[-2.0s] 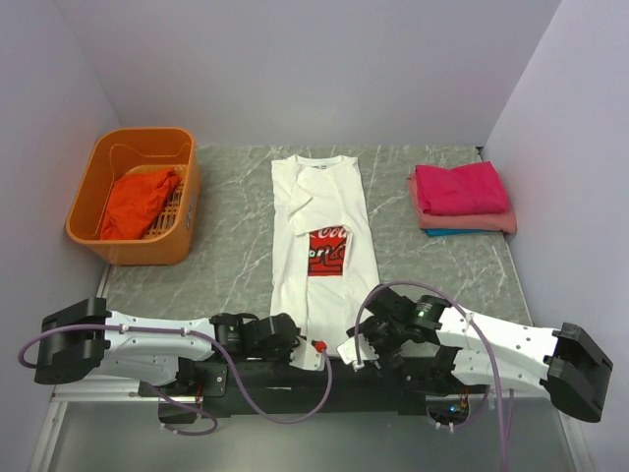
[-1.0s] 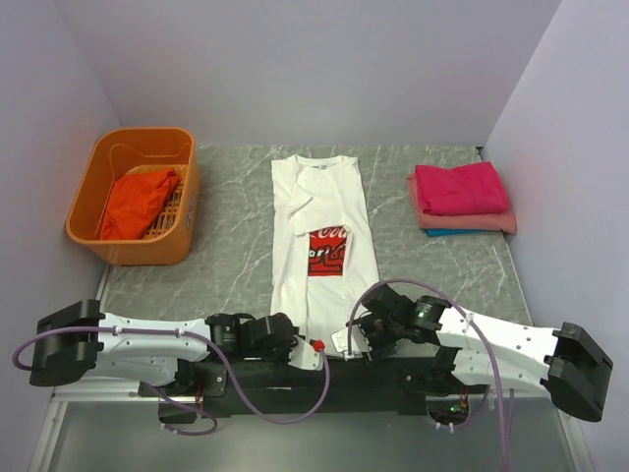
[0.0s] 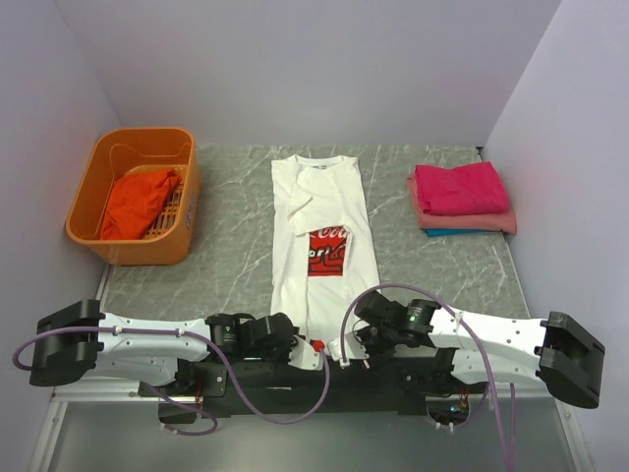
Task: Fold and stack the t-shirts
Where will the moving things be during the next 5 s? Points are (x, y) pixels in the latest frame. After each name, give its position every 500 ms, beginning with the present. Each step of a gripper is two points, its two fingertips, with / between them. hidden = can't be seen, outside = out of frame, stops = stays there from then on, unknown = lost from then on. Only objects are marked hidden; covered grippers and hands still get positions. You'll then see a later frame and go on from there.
white t-shirt with red print: (323, 256) (323, 257) (323, 251) (324, 234) (324, 226) (323, 222) stops
robot's left gripper: (292, 342)/(292, 343) (293, 342)/(293, 342) (296, 334)/(296, 335) (297, 261)/(297, 261) (294, 229)/(294, 230) (295, 216)/(295, 217) (294, 211)/(294, 211) (272, 170)/(291, 194) (291, 258)/(291, 285) (290, 263)/(289, 283) (283, 257)/(284, 272)
robot's right gripper: (368, 359)/(361, 346) (365, 349)/(365, 349) (365, 331)/(365, 331) (364, 266)/(364, 266) (356, 225)/(356, 225) (352, 214)/(352, 214) (352, 207)/(352, 207) (355, 187)/(368, 175) (369, 274)/(368, 250) (367, 271)/(366, 247) (365, 279)/(363, 256)

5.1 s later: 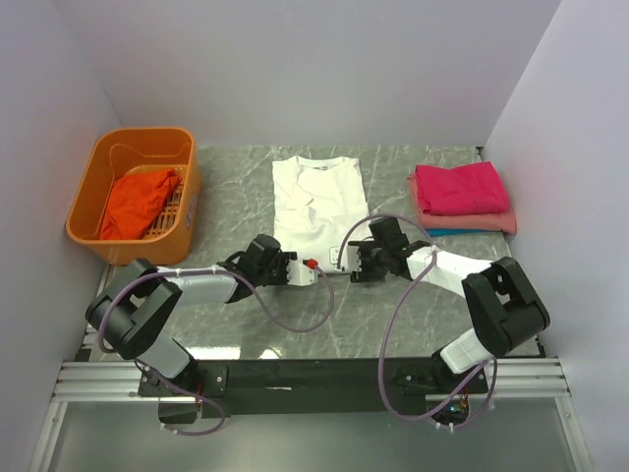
white t-shirt with red print: (322, 217) (323, 223) (320, 230) (320, 231) (318, 214) (318, 207) (318, 202) stops
robot's left gripper: (283, 260)/(284, 270) (282, 268)/(282, 268) (286, 297)/(286, 297) (272, 239)/(272, 239) (271, 208)/(271, 208) (276, 191)/(276, 191) (279, 177)/(279, 177) (279, 175)/(279, 175) (227, 113)/(258, 119) (257, 168)/(280, 168) (252, 192)/(275, 191)
robot's right gripper: (364, 273)/(362, 254) (366, 266)/(366, 266) (378, 286)/(378, 286) (359, 222)/(359, 222) (354, 197)/(354, 197) (356, 190)/(356, 190) (357, 178)/(357, 178) (358, 179)/(358, 179) (370, 160)/(389, 152) (354, 196)/(374, 194) (345, 202)/(365, 209)

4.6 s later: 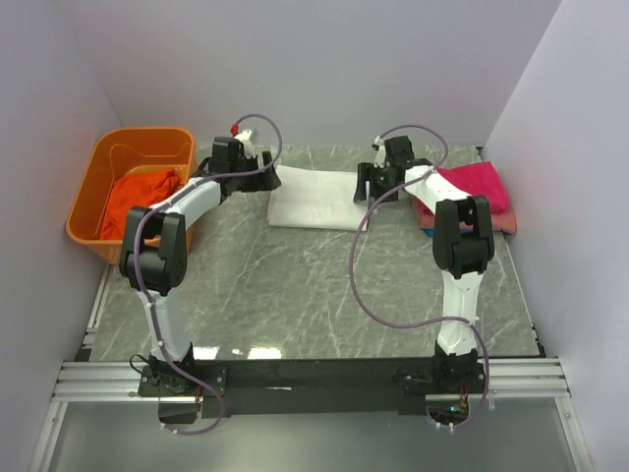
white t-shirt with red print: (318, 199) (318, 199) (316, 199) (324, 200) (362, 196) (395, 186) (417, 180) (428, 176) (433, 170) (434, 164) (438, 161)
robot's left gripper: (258, 183)/(281, 182) (246, 193)/(271, 192) (223, 223)/(250, 225) (213, 230)/(242, 233) stops
robot's right gripper: (354, 200)/(375, 200) (346, 201)/(365, 208) (339, 198)/(355, 204) (346, 203)/(346, 203) (391, 180)/(392, 180) (417, 161)/(419, 160) (440, 152)/(442, 151) (455, 150)/(457, 149) (460, 144)/(462, 143) (463, 142)/(466, 141) (467, 135)/(470, 134)

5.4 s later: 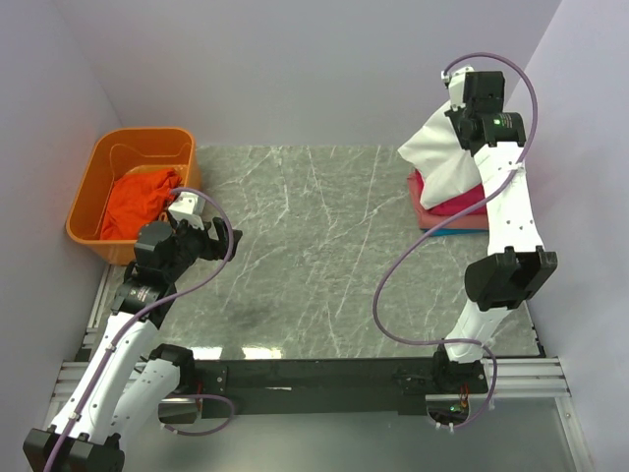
white t-shirt with red print: (442, 159) (451, 165) (453, 169) (458, 174) (465, 177) (467, 178) (468, 179) (469, 180) (470, 182) (467, 182) (465, 182)
robot's right gripper: (475, 136)/(478, 134) (478, 145)/(480, 144) (485, 141)/(487, 140) (488, 148)/(491, 147) (494, 162)/(496, 161) (492, 169)/(515, 160) (473, 170)/(496, 161) (437, 189)/(440, 188) (427, 199)/(430, 197) (486, 168)/(489, 168) (506, 188)/(507, 188)

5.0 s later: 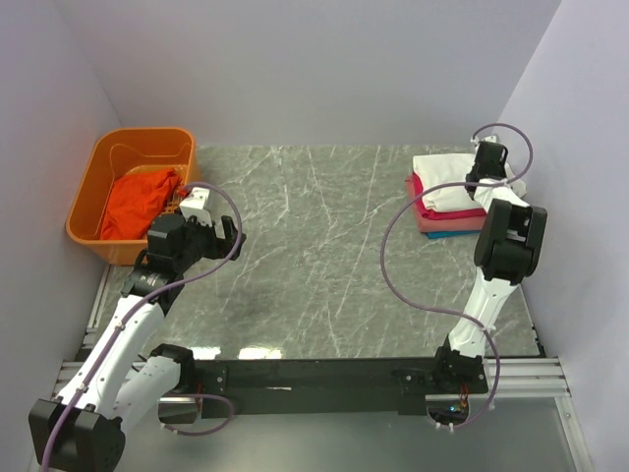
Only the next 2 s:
robot's left gripper: (215, 231)/(244, 236) (216, 231)/(245, 237) (216, 231)/(246, 237) (200, 224)/(234, 228) (174, 211)/(209, 206)
robot's right gripper: (506, 188)/(507, 188) (520, 188)/(522, 187) (520, 194)/(521, 194) (456, 185)/(472, 179) (458, 203)/(498, 204)

